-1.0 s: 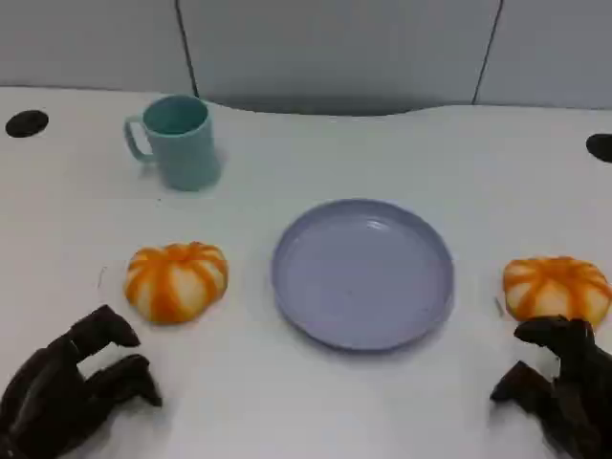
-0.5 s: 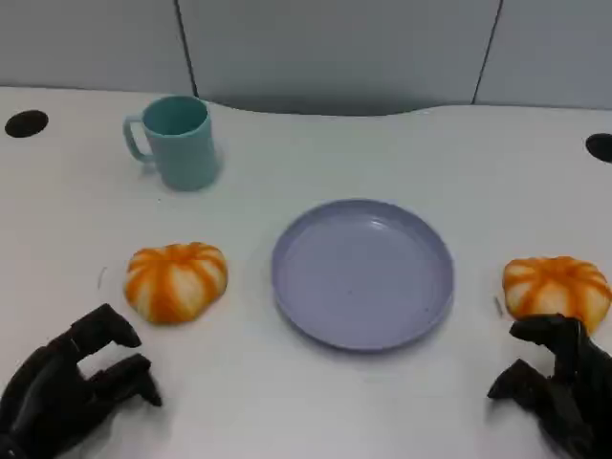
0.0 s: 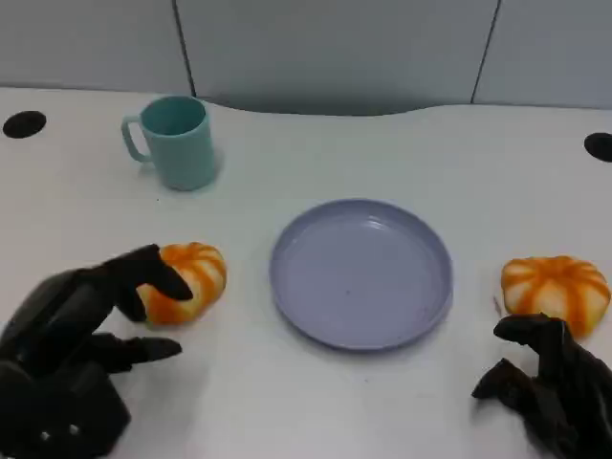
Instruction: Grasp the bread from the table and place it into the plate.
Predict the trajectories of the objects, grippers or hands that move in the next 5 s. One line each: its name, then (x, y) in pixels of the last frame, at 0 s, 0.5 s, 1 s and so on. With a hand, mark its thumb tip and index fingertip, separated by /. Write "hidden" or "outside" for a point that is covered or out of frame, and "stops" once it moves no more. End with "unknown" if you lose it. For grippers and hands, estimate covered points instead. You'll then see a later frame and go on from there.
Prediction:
orange striped bread bun: (176, 282) (176, 282) (177, 282) (178, 282) (183, 271) (181, 271) (203, 225) (317, 222) (356, 247) (351, 276) (349, 284)
left robot hand: (180, 349)/(189, 296) (165, 317)/(215, 212) (166, 309)/(215, 228) (166, 300)/(214, 244) (172, 294)/(220, 241) (172, 292)/(209, 255) (185, 251)/(222, 204) (304, 261)/(338, 204) (339, 281)/(382, 236) (328, 295)/(390, 250) (326, 282)/(406, 188)
right robot hand: (473, 395)/(494, 332) (475, 397)/(495, 331) (476, 396)/(498, 330) (476, 395)/(500, 330) (480, 391)/(506, 327) (480, 392)/(507, 327) (478, 390)/(504, 325) (478, 390)/(505, 325) (476, 395)/(502, 329) (472, 399)/(498, 333) (470, 395)/(497, 331)

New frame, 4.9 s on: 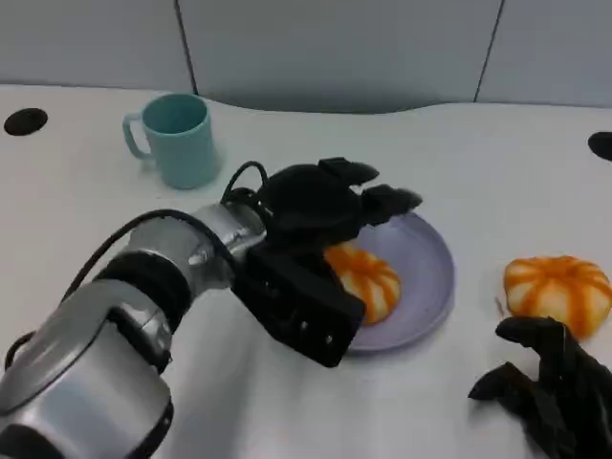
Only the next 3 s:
left robot hand: (333, 287)/(420, 200) (300, 261)/(350, 142) (190, 304)/(209, 256) (164, 395)/(161, 346) (168, 418)/(157, 364) (174, 419)/(162, 362) (173, 413)/(161, 355)
right robot hand: (470, 396)/(496, 331) (474, 393)/(500, 329) (475, 392)/(501, 329) (479, 394)/(506, 330) (484, 395)/(512, 332) (493, 392)/(519, 329) (495, 392)/(521, 326)

